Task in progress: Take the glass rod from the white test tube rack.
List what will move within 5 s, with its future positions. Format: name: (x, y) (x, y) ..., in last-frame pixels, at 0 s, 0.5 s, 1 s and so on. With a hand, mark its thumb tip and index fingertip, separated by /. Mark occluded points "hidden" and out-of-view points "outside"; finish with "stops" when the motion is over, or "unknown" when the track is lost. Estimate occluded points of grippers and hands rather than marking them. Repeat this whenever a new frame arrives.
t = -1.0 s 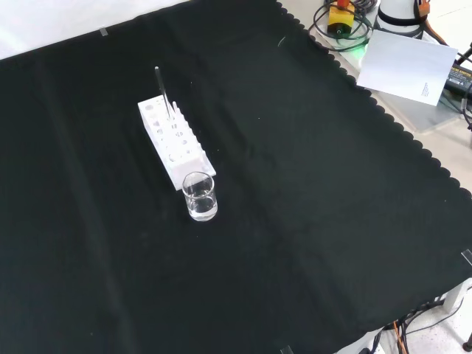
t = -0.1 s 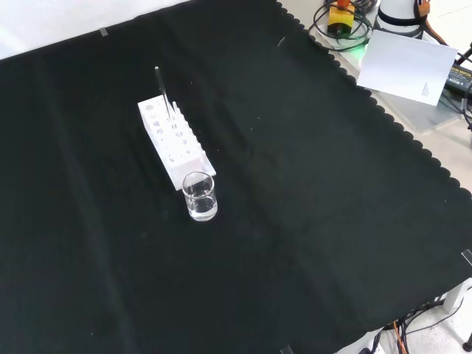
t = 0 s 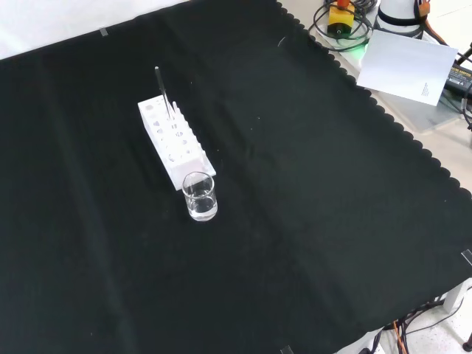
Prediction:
white robot hand: outside outside outside outside (203, 25)/(150, 11) (188, 48)/(144, 43) (182, 83)/(144, 83) (178, 95)/(142, 96) (176, 92)/(144, 93) (172, 86)/(145, 88) (167, 83)/(150, 84)

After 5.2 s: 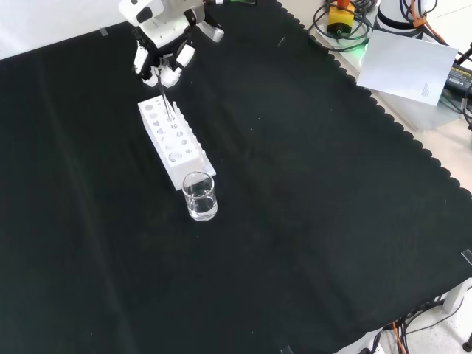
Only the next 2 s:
thin glass rod: (165, 102) (164, 101) (164, 93) (165, 81) (167, 70)
white robot hand: (165, 82)/(153, 83) (163, 82)/(152, 83) (164, 70)/(152, 72) (167, 52)/(155, 53) (172, 41)/(160, 41)

